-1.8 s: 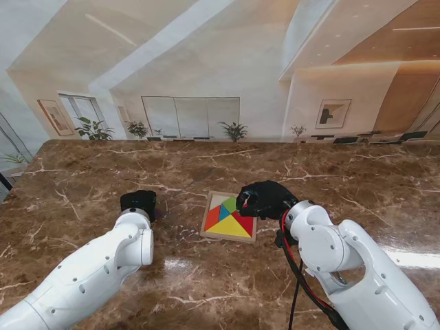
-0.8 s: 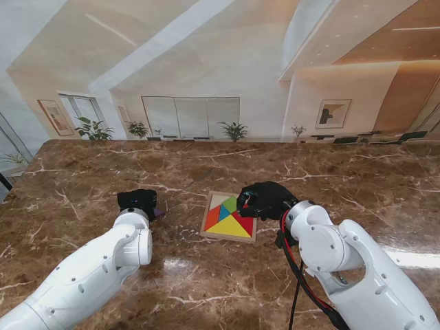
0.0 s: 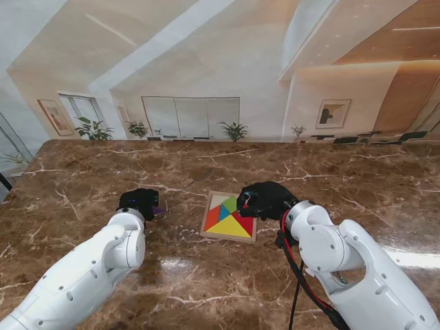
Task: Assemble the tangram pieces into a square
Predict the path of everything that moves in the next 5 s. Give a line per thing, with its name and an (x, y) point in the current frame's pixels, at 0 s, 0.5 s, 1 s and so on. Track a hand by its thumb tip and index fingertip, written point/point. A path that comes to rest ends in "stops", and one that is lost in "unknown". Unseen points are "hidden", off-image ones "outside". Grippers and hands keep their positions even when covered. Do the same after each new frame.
purple triangle piece: (148, 211) (157, 208) (166, 205) (179, 202) (196, 200) (210, 200) (215, 201) (220, 203) (219, 202) stops
left robot hand: (151, 217)/(155, 205) (158, 213)/(164, 201) (165, 210)/(172, 198) (178, 208)/(184, 195) (196, 205)/(200, 193) (209, 206)/(212, 192) (214, 207)/(216, 194) (218, 208)/(220, 196) stops

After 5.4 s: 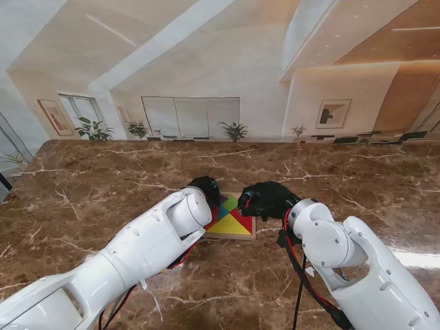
left robot hand: (217, 205)/(217, 194) (214, 204)/(217, 194) (212, 204)/(216, 195) (210, 202)/(214, 195) (208, 200)/(212, 196) (206, 200)/(210, 197) (207, 203)/(211, 200) (211, 207)/(214, 205) (214, 208)/(217, 206) (211, 205)/(215, 204) (203, 204)/(207, 202)

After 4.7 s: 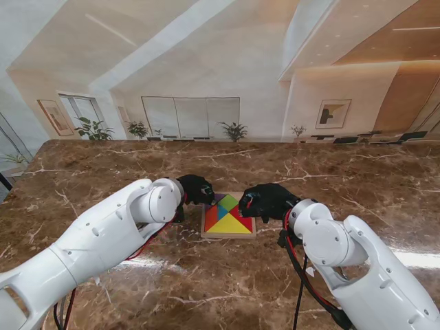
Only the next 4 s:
left robot hand: (209, 204)/(213, 203) (199, 205)/(203, 201) (200, 206)/(203, 203) (202, 206)/(206, 203) (200, 199)/(203, 194) (196, 193)/(197, 184) (192, 191)/(194, 177) (190, 189)/(192, 172) (186, 187)/(188, 170)
right robot hand: (241, 214)/(239, 209) (240, 214)/(239, 210) (241, 214)/(239, 209) (241, 213)/(240, 207) (241, 208)/(240, 202) (241, 200)/(241, 191) (246, 197)/(244, 183) (250, 203)/(248, 183) (254, 207)/(250, 185)

